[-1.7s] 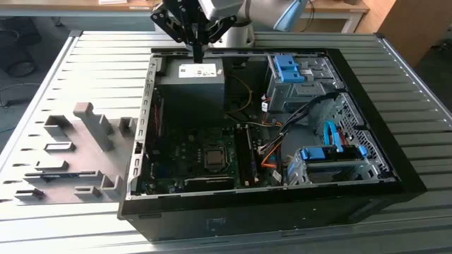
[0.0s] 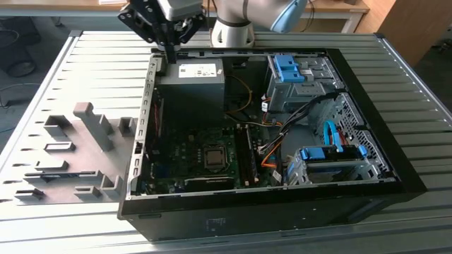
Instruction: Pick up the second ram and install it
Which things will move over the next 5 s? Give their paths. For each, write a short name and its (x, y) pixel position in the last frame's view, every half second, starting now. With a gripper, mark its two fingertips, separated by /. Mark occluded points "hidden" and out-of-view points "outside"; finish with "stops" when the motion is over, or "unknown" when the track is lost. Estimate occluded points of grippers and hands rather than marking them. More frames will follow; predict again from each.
gripper: (173, 64)/(173, 64) (162, 65)/(162, 65) (155, 65)/(155, 65) (147, 65)/(147, 65) (140, 66)/(139, 66) (131, 66)/(131, 66) (125, 66)/(125, 66) (119, 67)/(119, 67) (113, 67)/(113, 67) (108, 67)/(108, 67) (102, 68)/(101, 68)

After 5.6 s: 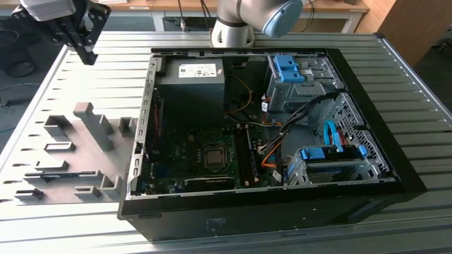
gripper: (94, 68)/(94, 68) (87, 68)/(87, 68) (81, 69)/(80, 69) (75, 69)/(74, 69) (69, 69)/(69, 69) (65, 69)/(65, 69) (60, 70)/(59, 70) (54, 70)/(54, 70) (51, 71)/(51, 71) (51, 71)/(50, 71) (47, 73)/(47, 73)

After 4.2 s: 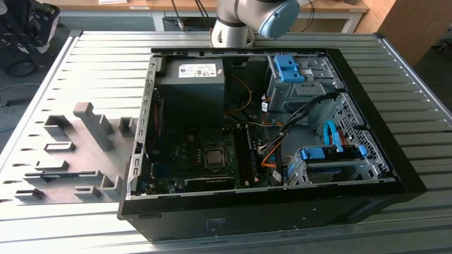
gripper: (51, 71)/(51, 71) (50, 71)/(50, 71) (45, 76)/(45, 76) (39, 81)/(39, 81) (34, 85)/(34, 85) (30, 87)/(30, 87) (27, 90)/(26, 90) (23, 92)/(23, 92) (20, 95)/(20, 95) (18, 97)/(17, 97) (16, 99)/(15, 99)

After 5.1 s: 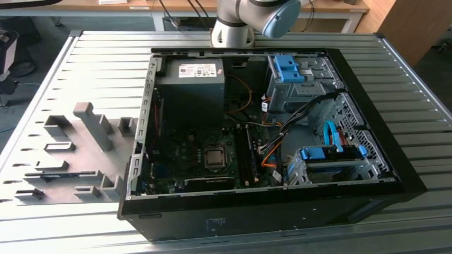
gripper: (15, 99)/(15, 99) (15, 101)/(14, 101) (13, 103)/(13, 103) (12, 105)/(12, 105) (11, 107)/(10, 107) (11, 111)/(10, 111) (11, 115)/(11, 115) (13, 119)/(12, 119) (14, 122)/(13, 122) (15, 125)/(14, 125) (16, 128)/(15, 128)

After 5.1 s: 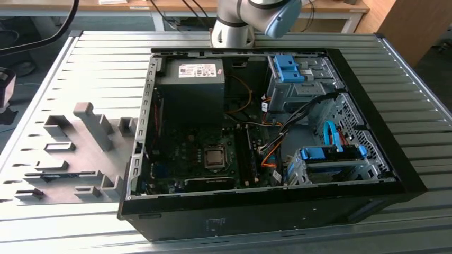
gripper: (16, 128)/(15, 128) (16, 131)/(16, 131) (17, 133)/(16, 133) (18, 138)/(18, 138) (21, 143)/(21, 143) (28, 146)/(27, 146) (32, 149)/(32, 149) (36, 152)/(35, 152) (38, 154)/(38, 154) (41, 156)/(40, 156) (43, 158)/(42, 158)

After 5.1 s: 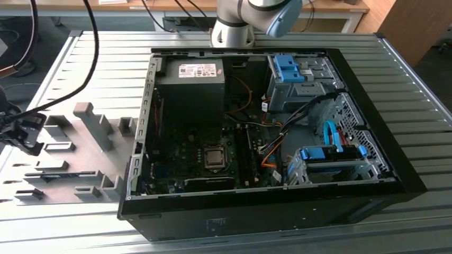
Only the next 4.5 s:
gripper: (43, 158)/(43, 158) (45, 160)/(45, 160) (46, 161)/(46, 161) (48, 163)/(48, 163) (50, 164)/(49, 164) (51, 166)/(51, 166) (52, 167)/(52, 167) (53, 168)/(53, 168) stops

